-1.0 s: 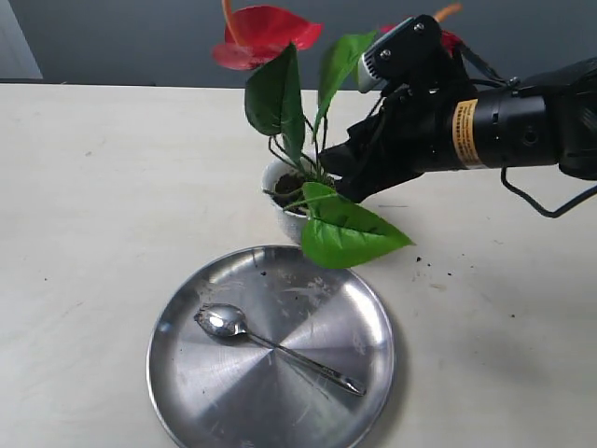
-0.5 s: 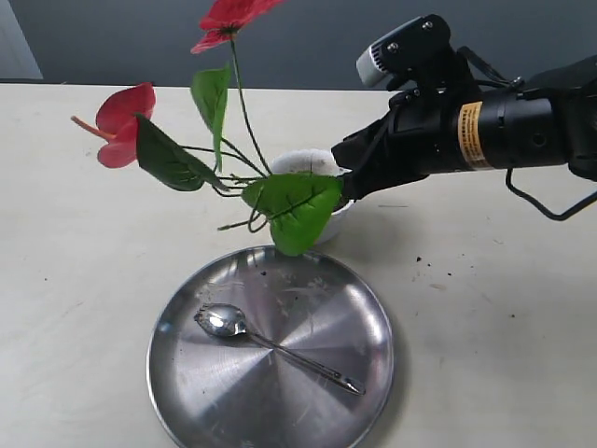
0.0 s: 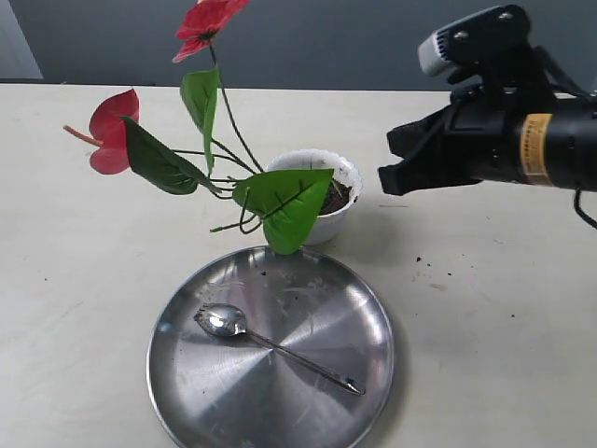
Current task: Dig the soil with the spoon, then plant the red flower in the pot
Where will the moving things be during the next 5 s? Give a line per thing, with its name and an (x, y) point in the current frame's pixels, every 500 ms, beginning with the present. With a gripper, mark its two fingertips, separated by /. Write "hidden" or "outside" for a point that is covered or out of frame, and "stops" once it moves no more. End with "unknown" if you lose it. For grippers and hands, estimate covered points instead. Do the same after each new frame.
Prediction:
robot's right gripper: (397, 135)/(397, 135) (431, 139)/(432, 139) (379, 231)/(380, 231) outside outside outside outside stops

